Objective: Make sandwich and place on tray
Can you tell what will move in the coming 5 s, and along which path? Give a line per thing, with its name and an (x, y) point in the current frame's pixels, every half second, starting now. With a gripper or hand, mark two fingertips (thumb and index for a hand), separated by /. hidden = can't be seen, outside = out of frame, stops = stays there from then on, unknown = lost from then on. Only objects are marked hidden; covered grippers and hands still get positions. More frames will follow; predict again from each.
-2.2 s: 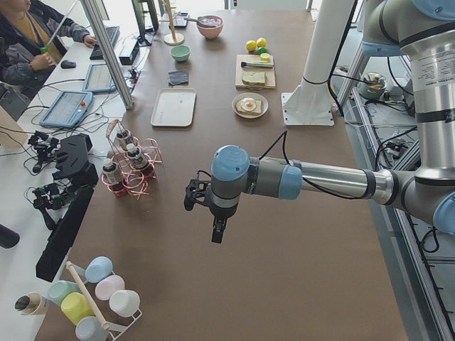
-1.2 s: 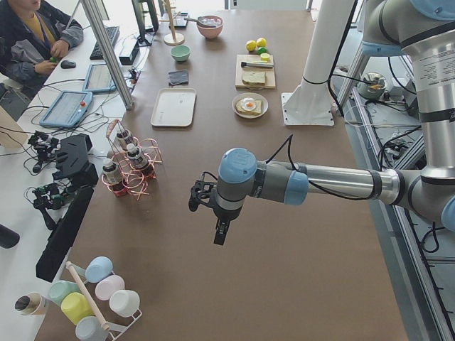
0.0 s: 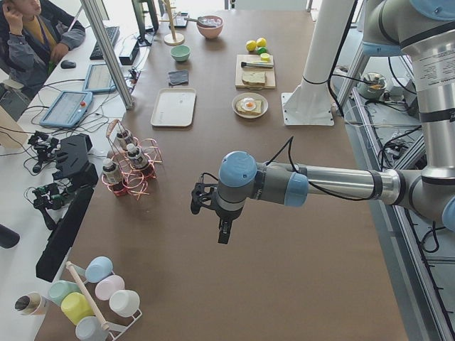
right gripper: outside (230, 23)/(230, 21) (235, 34)/(235, 32) (241, 48)/(241, 46) (246, 58)/(246, 56) (249, 68)/(249, 65) (252, 77)/(252, 73) (252, 77)/(252, 74) (251, 76)/(251, 73) (249, 73)/(249, 71) (250, 81)/(250, 79)
hand on the left: (11, 10)/(6, 4) (42, 59)/(44, 62) (44, 55)/(50, 60) (39, 37)/(48, 43) (38, 27)/(45, 30) (38, 19)/(41, 19) (38, 13)/(38, 9) (41, 60)/(42, 62) (44, 79)/(46, 83) (49, 73)/(51, 76) (48, 74)/(50, 77)

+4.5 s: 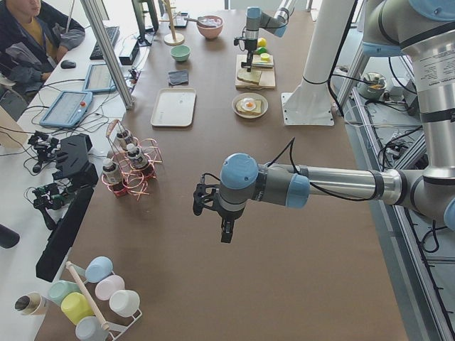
top bread slice: (250, 76) (250, 84) (251, 91) (251, 97) (251, 101) stops
left gripper: (225, 243)/(226, 240) (225, 243)/(226, 240) (225, 243)/(226, 240) (226, 243)/(227, 241) (225, 239)/(225, 236) (221, 228)/(222, 225) (217, 217)/(218, 214) (219, 195)/(220, 192) (228, 160)/(228, 158) (236, 139)/(236, 136) (244, 125)/(244, 122)
right gripper: (249, 72)/(249, 70) (250, 81)/(250, 79) (250, 89)/(250, 86) (250, 95)/(250, 92) (249, 95)/(249, 92) (245, 89)/(245, 86) (241, 82)/(241, 79) (237, 73)/(237, 70) (232, 59)/(232, 57) (230, 51)/(230, 49) (230, 45)/(230, 43)
hand on the left: (49, 73)/(51, 76) (48, 74)/(50, 77) (48, 75)/(50, 77) outside outside outside outside (38, 28)/(44, 31) (34, 12)/(40, 13) (34, 8)/(40, 10) (35, 13)/(42, 16)

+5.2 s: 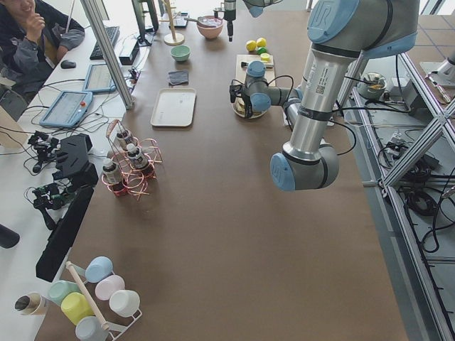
top bread slice: (251, 102) (251, 102) (251, 102) (251, 102) (245, 100) (238, 97) (228, 96) (208, 98) (188, 100) (175, 101) hidden
round plate with egg toast: (250, 105) (250, 105) (250, 105) (249, 105) (244, 102) (238, 99) (228, 97) (207, 100) (187, 103) (173, 104) (173, 104)
reacher stick with green handle: (68, 30) (68, 30) (68, 30) (68, 30) (68, 30) (68, 30) (66, 32) (63, 39) (59, 46) (57, 51) (58, 51)
left gripper: (248, 119)/(248, 116) (250, 119)/(250, 116) (252, 119)/(252, 116) (254, 119)/(254, 116) (249, 115)/(249, 113) (244, 112)/(244, 110) (233, 111)/(233, 109) (210, 113)/(210, 111) (188, 115)/(188, 113) (172, 118)/(172, 116) (171, 124)/(171, 121)
hand on the left: (36, 15)/(43, 19) (40, 35)/(45, 39) (43, 54)/(47, 58) (47, 74)/(49, 77) outside outside outside outside outside (34, 89)/(35, 95) (35, 89)/(37, 94)

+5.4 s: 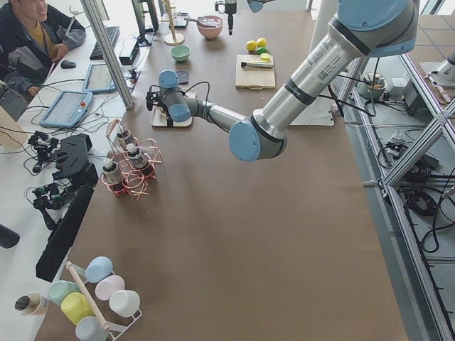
reacher stick with green handle: (58, 51) (58, 51) (58, 50) (58, 50) (59, 49) (59, 48) (62, 44) stops
left gripper: (170, 128)/(170, 125) (184, 171)/(185, 168) (198, 215)/(200, 212) (208, 245)/(210, 242) (210, 247)/(212, 244) (212, 249)/(213, 246) (213, 249)/(213, 246) (213, 249)/(214, 246) (213, 249)/(214, 246) stops
right gripper: (230, 36)/(230, 33) (229, 29)/(229, 27) (227, 23)/(227, 21) (226, 17)/(226, 15) (227, 14)/(227, 12) (228, 11)/(228, 9) stops

